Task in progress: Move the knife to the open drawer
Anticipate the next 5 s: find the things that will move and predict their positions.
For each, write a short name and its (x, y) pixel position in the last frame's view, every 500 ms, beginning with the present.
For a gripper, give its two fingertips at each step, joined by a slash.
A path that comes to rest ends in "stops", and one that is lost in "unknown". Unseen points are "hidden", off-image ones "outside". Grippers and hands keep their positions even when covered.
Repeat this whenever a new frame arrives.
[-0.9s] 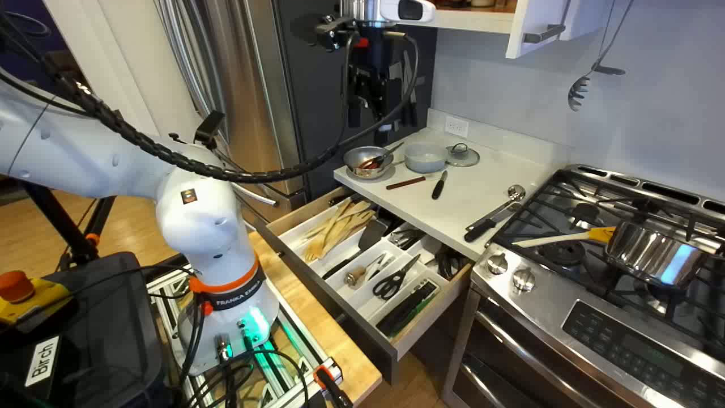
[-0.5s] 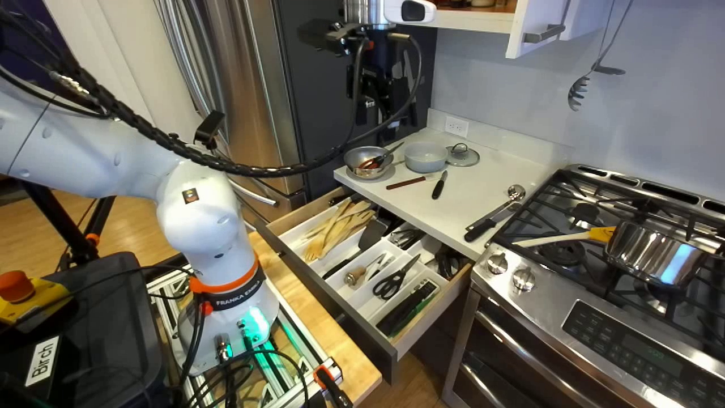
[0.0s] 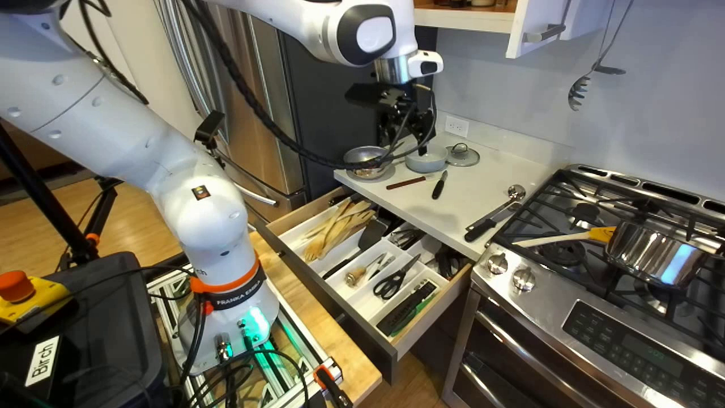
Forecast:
black-handled knife: (439, 186) (439, 186) (439, 186) (439, 186) (439, 186) (438, 185) (436, 175) (424, 170) (408, 189) (392, 208) (377, 222)
gripper: (423, 154)/(395, 146) (433, 182)/(405, 175) (446, 185)/(419, 180) (458, 180)/(431, 178) (452, 183)/(432, 181) (443, 188)/(435, 187) (445, 177)/(437, 176) (424, 171)/(415, 170) (397, 200)/(388, 197) (383, 215)/(373, 210) (375, 226)/(366, 221)

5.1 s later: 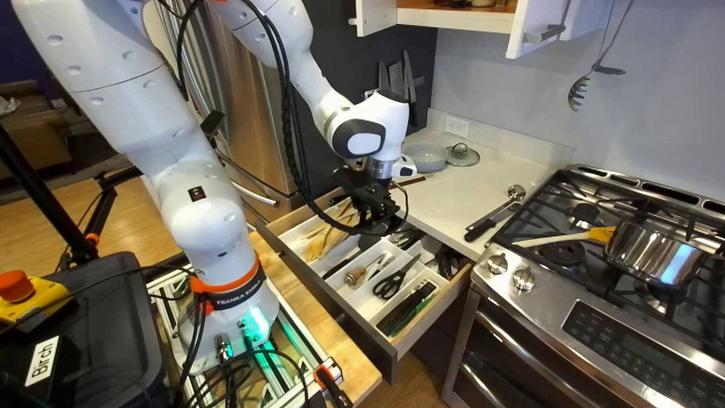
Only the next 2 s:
black-handled knife: (373, 224) (370, 239) (359, 260) (361, 280) (361, 281)
gripper: (371, 229)/(363, 224) (373, 240)/(365, 235) (362, 259)/(355, 254) (370, 278)/(360, 272) (383, 257)/(360, 247)

